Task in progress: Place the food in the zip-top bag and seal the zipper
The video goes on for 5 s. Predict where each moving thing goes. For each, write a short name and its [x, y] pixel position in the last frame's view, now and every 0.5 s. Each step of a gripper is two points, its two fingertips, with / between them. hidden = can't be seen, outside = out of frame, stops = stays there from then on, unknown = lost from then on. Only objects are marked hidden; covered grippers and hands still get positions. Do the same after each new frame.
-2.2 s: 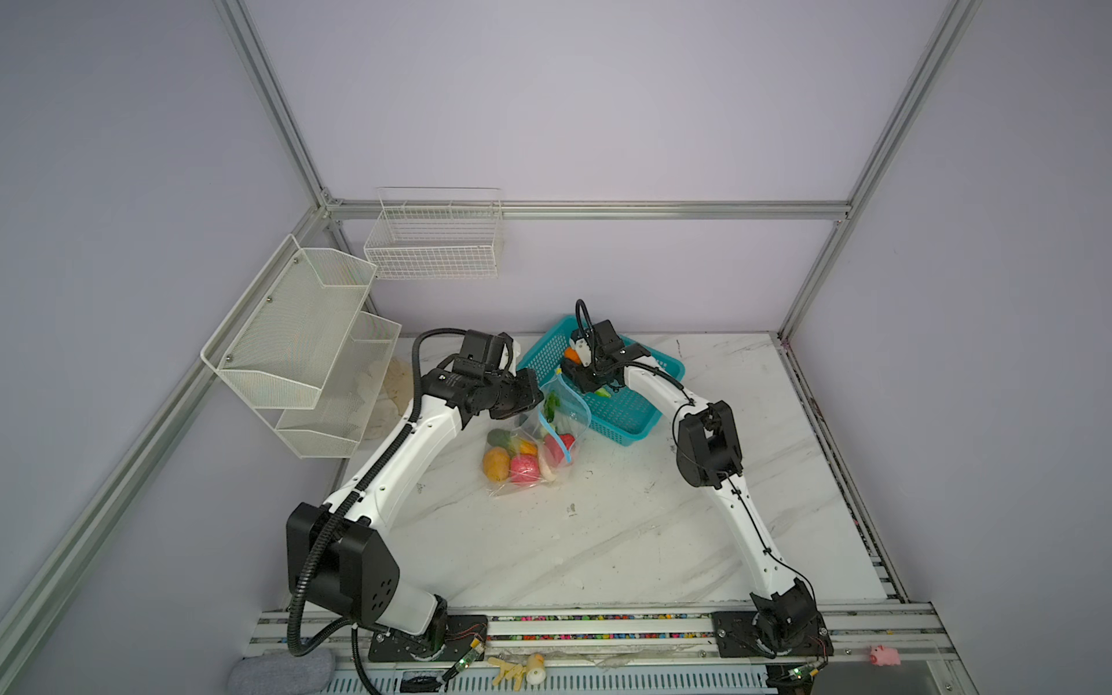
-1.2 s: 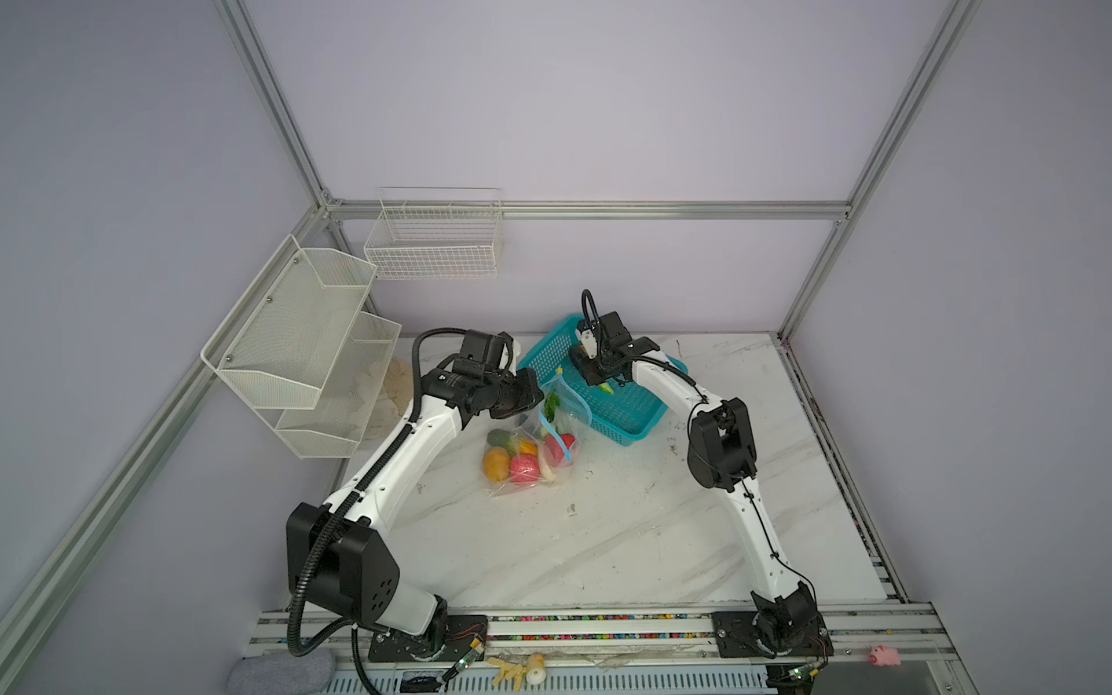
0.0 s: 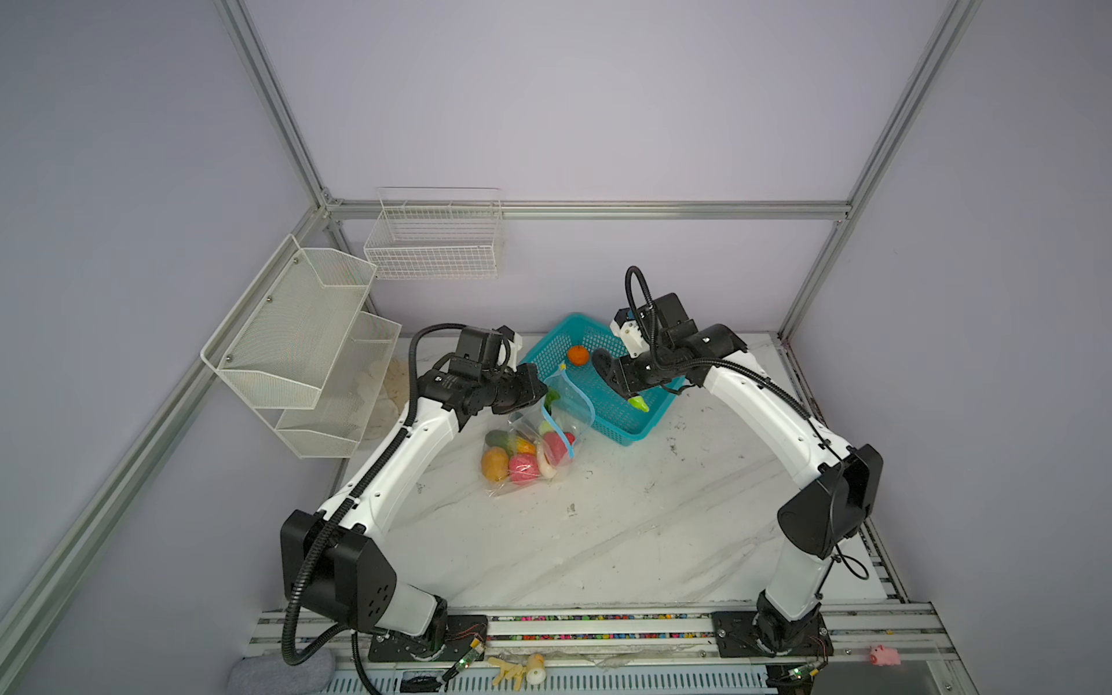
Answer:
dark purple eggplant: [615, 377] [596, 403] [584, 415] [570, 420] [545, 424] [533, 427] stops
robot's right gripper: [608, 382]/[623, 377] [589, 408]/[603, 402] [577, 423]/[591, 416] [563, 428]/[576, 421] [557, 428]/[570, 421] [555, 427]/[568, 420] [564, 405]/[581, 396] [580, 379]/[599, 370] [594, 368]/[617, 362] [592, 376]/[614, 370] [579, 372]/[603, 363]

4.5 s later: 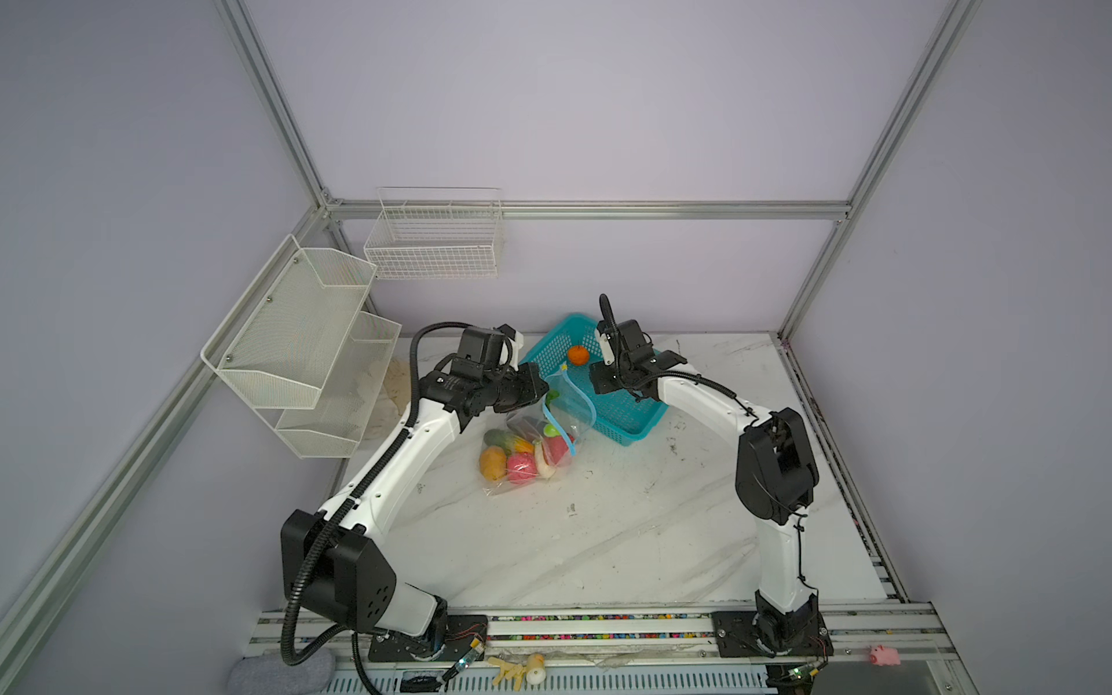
small orange fruit: [579, 354] [577, 354] [577, 355] [576, 356] [575, 356] [575, 356] [575, 353] [577, 347] [584, 342] [596, 337] [604, 340]
robot's right gripper: [592, 376]/[614, 370] [579, 372]/[603, 363] [570, 361]/[595, 352] [565, 358]/[590, 351] [561, 359]/[591, 353] [563, 357]/[588, 353] [565, 358]/[586, 355] [567, 345]/[587, 341] [574, 347]/[593, 342] [589, 329]/[611, 324] [597, 345]/[618, 340]

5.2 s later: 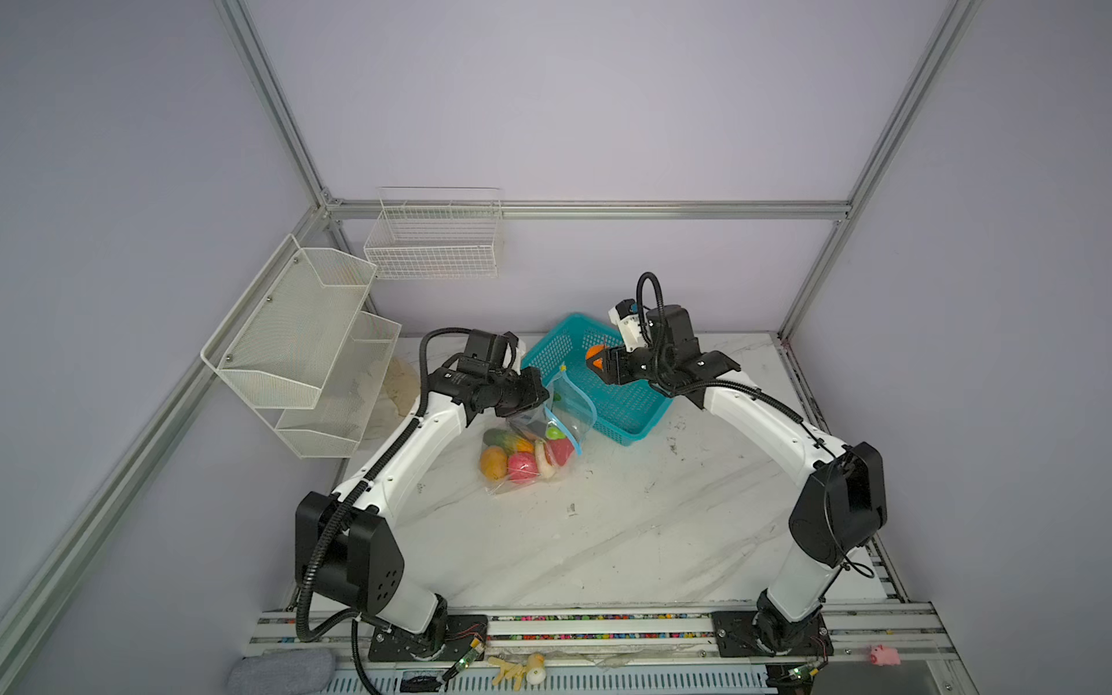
clear zip-top bag with blue zipper: [539, 434] [539, 434] [537, 434] [536, 435] [534, 436] [534, 435] [535, 434] [535, 434] [534, 432] [530, 423] [534, 404]
small orange fruit: [598, 356] [576, 383] [565, 396] [560, 404] [554, 413] [553, 418] [554, 419] [554, 419] [549, 416] [536, 409] [518, 418]
yellow-orange mango: [493, 462] [493, 462] [493, 462] [493, 462] [492, 462] [492, 462] [492, 462] [492, 462] [492, 463] [496, 467] [519, 462]
pink-red apple: [521, 467] [521, 467] [521, 467] [521, 467] [521, 467] [521, 467] [521, 467] [521, 467] [521, 467] [523, 462] [535, 449]
robot's left gripper: [548, 395]/[548, 395] [548, 394]/[549, 394] [548, 394]/[549, 394] [548, 394]/[549, 394] [547, 392]/[548, 392] [546, 393]/[547, 393] [545, 393]/[546, 393] [545, 393]/[546, 393] [545, 394]/[546, 393] [539, 384]/[540, 384] [521, 369]/[521, 369]
robot's right gripper: [588, 363]/[608, 358] [566, 390]/[583, 384] [556, 401]/[574, 395] [551, 410]/[570, 402] [544, 419]/[564, 410] [548, 407]/[572, 396] [589, 393]/[615, 392] [578, 417]/[599, 424] [574, 417]/[582, 420] [567, 397]/[568, 397] [549, 368]/[550, 369]

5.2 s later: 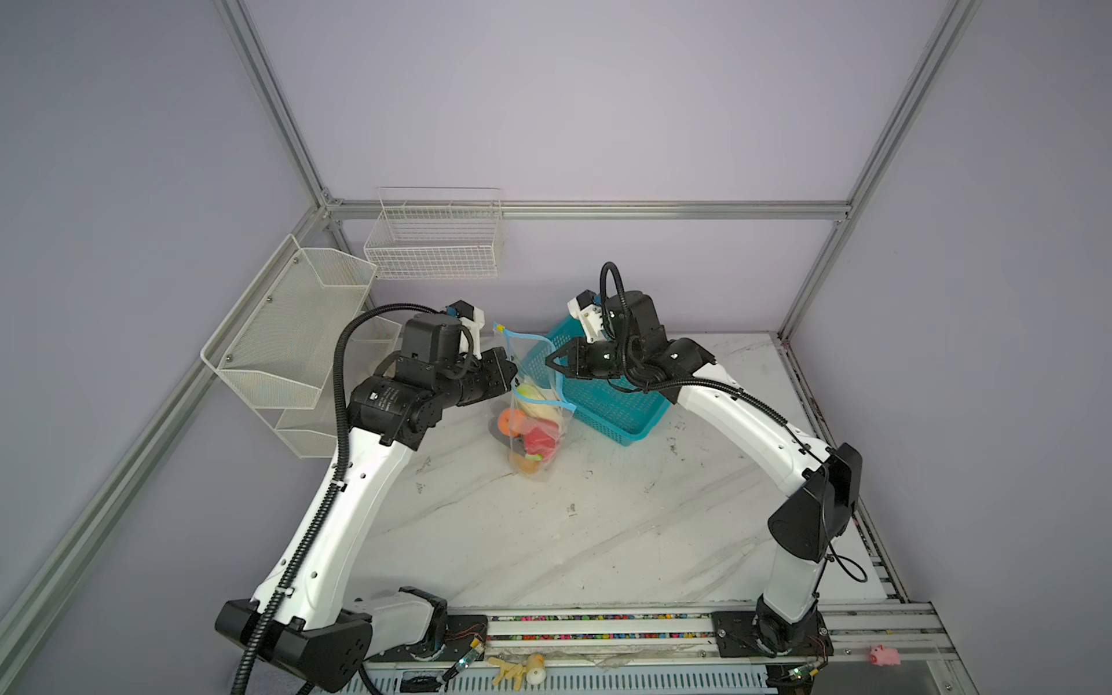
clear zip-top bag with blue zipper: [535, 398] [534, 405] [526, 426] [532, 422] [532, 422] [530, 424] [536, 428] [545, 425] [550, 421] stops
dark purple eggplant: [516, 436] [518, 439] [511, 452] [514, 447] [514, 447] [513, 448] [522, 458] [541, 460] stops
small orange fruit: [513, 420] [516, 423] [506, 431] [514, 422] [514, 422] [513, 422] [518, 432] [522, 443] stops
yellow-orange mango: [526, 460] [533, 463] [507, 478] [506, 467] [506, 467] [504, 469] [528, 487] [561, 481] stops
red bell pepper: [544, 429] [544, 436] [528, 453] [533, 448] [533, 448] [532, 450] [542, 460] [566, 449] [573, 444] stops
pink-red apple: [539, 445] [540, 446] [518, 462] [530, 467] [530, 467] [527, 469] [549, 479] [579, 464] stops
robot's left gripper: [516, 369]/[516, 369] [509, 369]/[510, 369] [510, 375]/[511, 374] [522, 372]/[523, 372] [523, 372]/[524, 372] [523, 371]/[524, 371] [505, 372]/[529, 364] [469, 363]/[511, 358] [466, 378]/[508, 385] [455, 388]/[496, 402] [471, 376]/[495, 390]
robot's right gripper: [546, 362]/[547, 362] [534, 363]/[540, 363] [561, 369]/[583, 358] [553, 459]/[576, 435] [546, 444]/[567, 431] [551, 433]/[553, 432] [550, 405]/[551, 404] [564, 387]/[564, 386] [582, 376]/[583, 375] [596, 376]/[596, 375] [597, 379]/[597, 378]

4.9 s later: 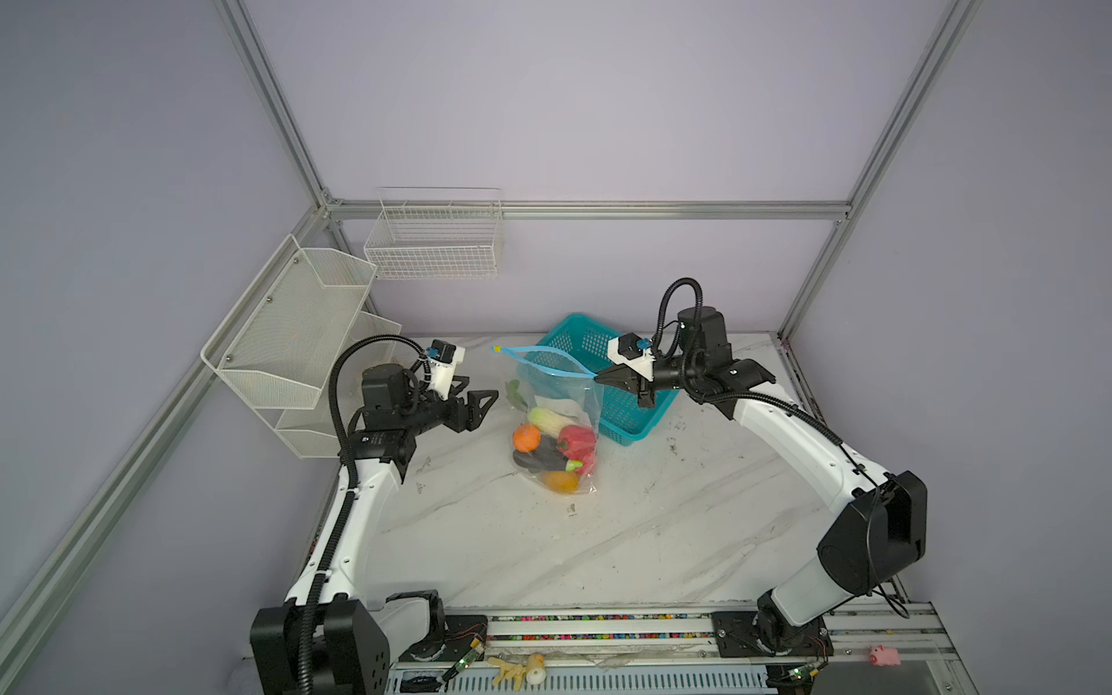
clear zip-top bag with blue zipper: [556, 419] [557, 420] [558, 420] [557, 420] [556, 419] [554, 414] [548, 403] [548, 401] [568, 433] [561, 441] [559, 445]
dark purple eggplant: [544, 457] [546, 458] [547, 459] [548, 459] [549, 459] [546, 455] [537, 444] [536, 444] [568, 483] [554, 488] [556, 487]
small orange fruit: [526, 436] [528, 437] [528, 438] [529, 438] [529, 438] [527, 436] [519, 430] [519, 434] [551, 478] [540, 485] [542, 487]
yellow-orange mango: [561, 480] [562, 480] [563, 480] [563, 480] [563, 480] [560, 473] [553, 456] [555, 451] [591, 492] [577, 492] [579, 492]
red bell pepper: [577, 440] [579, 442] [580, 443] [580, 442] [580, 441] [577, 435] [567, 422] [565, 418] [592, 448] [577, 447] [579, 448]
white radish with green leaves: [544, 415] [545, 417] [546, 417] [546, 417] [546, 417] [541, 414] [531, 405] [528, 406] [551, 448] [540, 453] [542, 455]
robot's left gripper: [470, 380]/[497, 393] [484, 374]/[501, 388] [489, 365]/[502, 381] [493, 363]/[503, 376] [497, 360]/[504, 371] [500, 363]/[502, 366] [500, 353]/[500, 354] [505, 379]/[505, 379] [511, 405]/[511, 406] stops
robot's right gripper: [597, 378]/[597, 377] [598, 378]/[598, 377] [597, 379]/[597, 378] [597, 378]/[597, 377] [595, 377]/[595, 376] [595, 376]/[595, 375] [596, 373]/[596, 372] [603, 369]/[604, 368] [610, 373]/[612, 365] [582, 410]/[584, 369] [539, 428]/[529, 387]

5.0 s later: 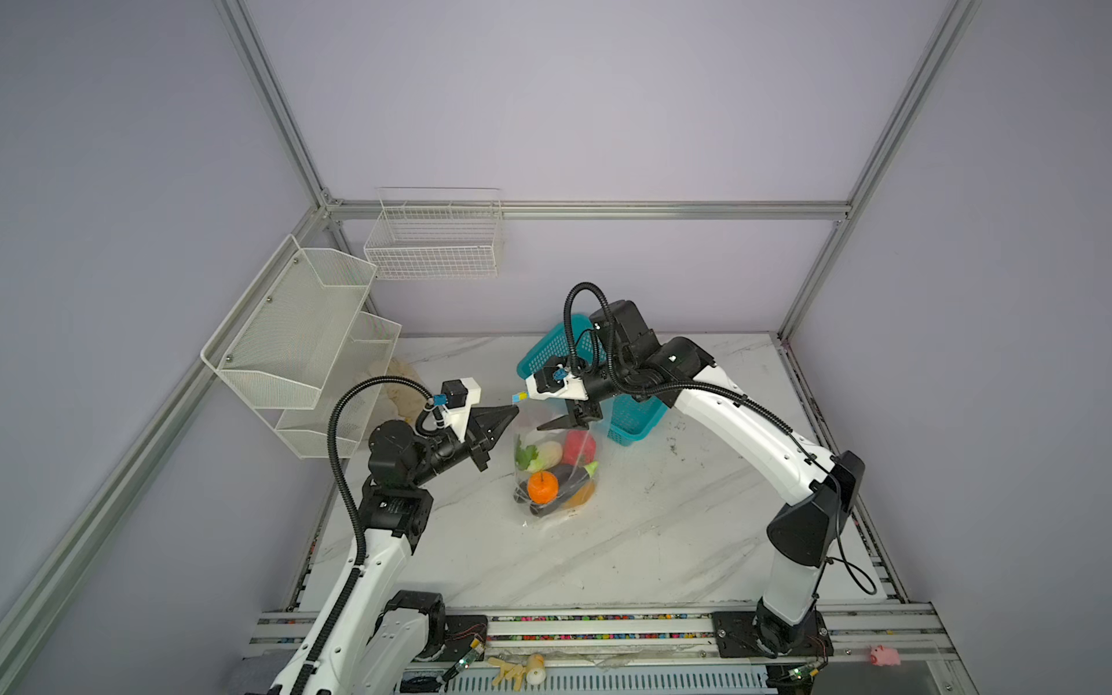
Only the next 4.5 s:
robot's right gripper: [539, 428]/[529, 387] [534, 414]/[525, 386] [531, 411]/[530, 408] [530, 408]/[530, 407] [532, 406]/[531, 405] [531, 405]/[531, 404] [532, 406]/[530, 402] [532, 406]/[531, 402] stops

